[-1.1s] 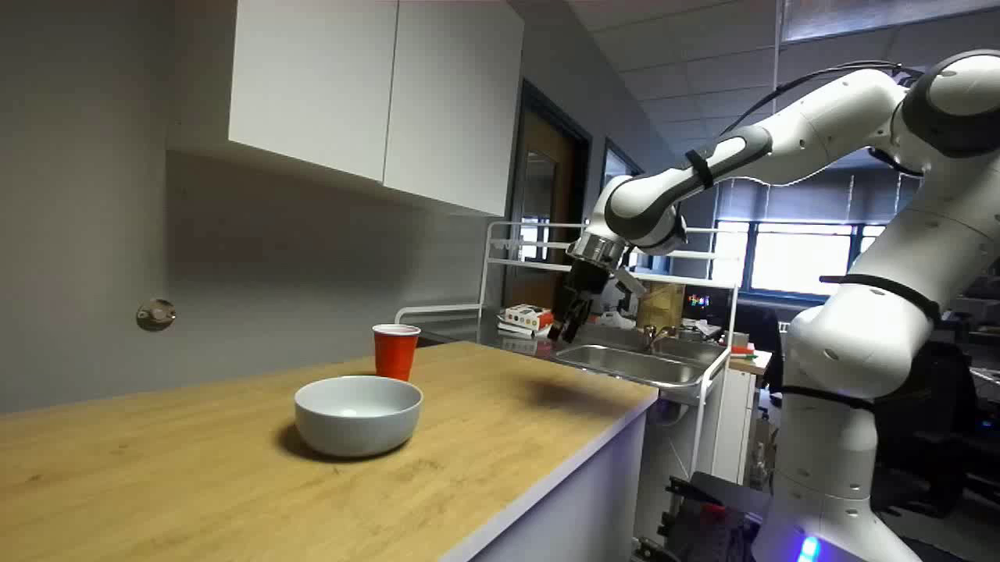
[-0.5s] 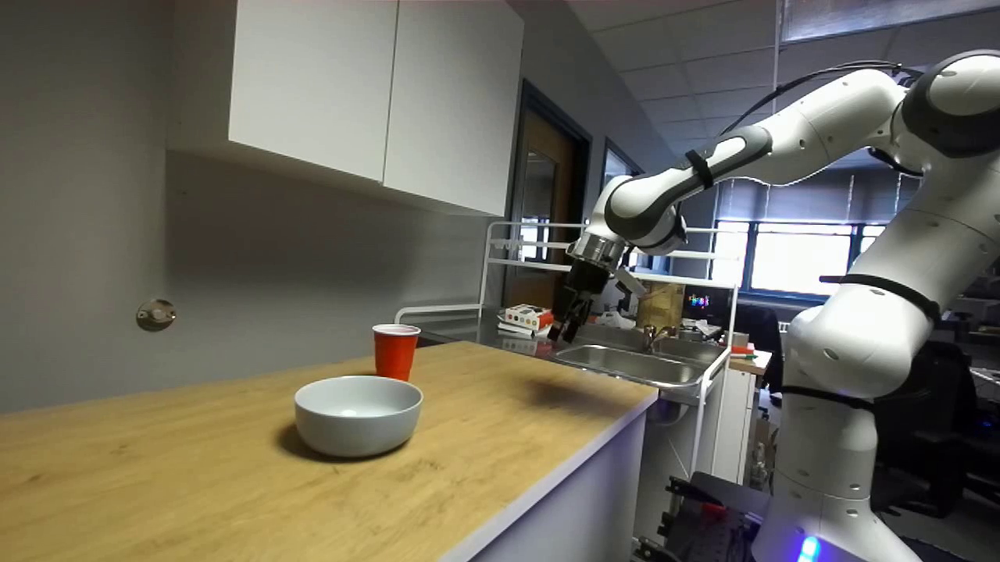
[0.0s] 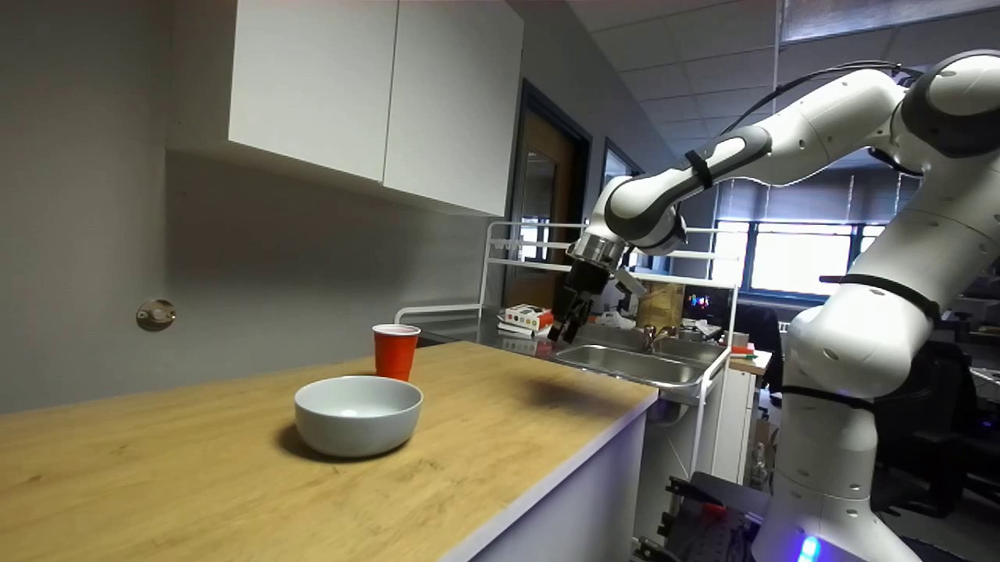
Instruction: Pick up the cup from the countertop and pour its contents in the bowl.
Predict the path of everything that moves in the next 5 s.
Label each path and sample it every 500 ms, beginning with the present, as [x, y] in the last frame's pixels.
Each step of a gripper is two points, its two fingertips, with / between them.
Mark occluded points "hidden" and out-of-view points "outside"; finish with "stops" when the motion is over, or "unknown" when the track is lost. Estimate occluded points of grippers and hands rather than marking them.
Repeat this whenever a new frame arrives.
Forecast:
red plastic cup: [395, 351] [395, 351] [395, 351] [395, 351] [395, 351] [395, 351] [397, 350] [401, 346] [406, 342] [406, 336] [403, 328]
gripper: [565, 340]/[552, 339] [562, 343]/[546, 343] [518, 319]/[500, 318] [468, 303]/[445, 300] [432, 307]/[406, 307] [423, 329]/[396, 332] [420, 343]/[403, 346] [412, 345]/[411, 346] [411, 333]/[410, 333] [429, 325]/[428, 325] [427, 324]/[427, 325]

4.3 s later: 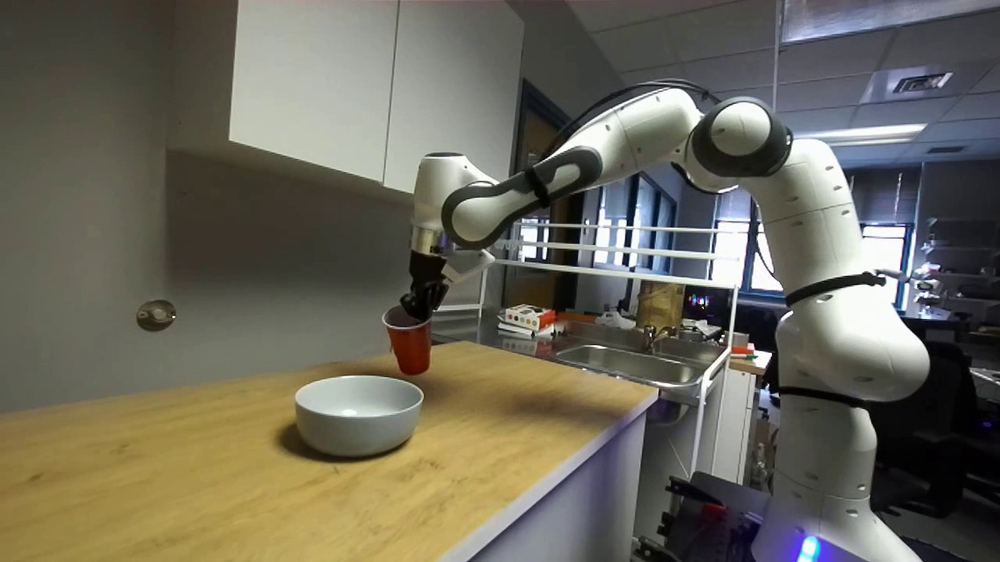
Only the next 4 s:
red plastic cup: [408, 340] [405, 332] [401, 323] [398, 314] [396, 303] [392, 301] [382, 300] [377, 287] [375, 275]
gripper: [420, 328]/[420, 328] [432, 325]/[431, 325] [419, 314]/[418, 315] [409, 301]/[408, 302] [407, 287]/[405, 288] [402, 283]/[401, 284] [395, 278]/[393, 279] [391, 265]/[390, 265] [390, 252]/[389, 253]

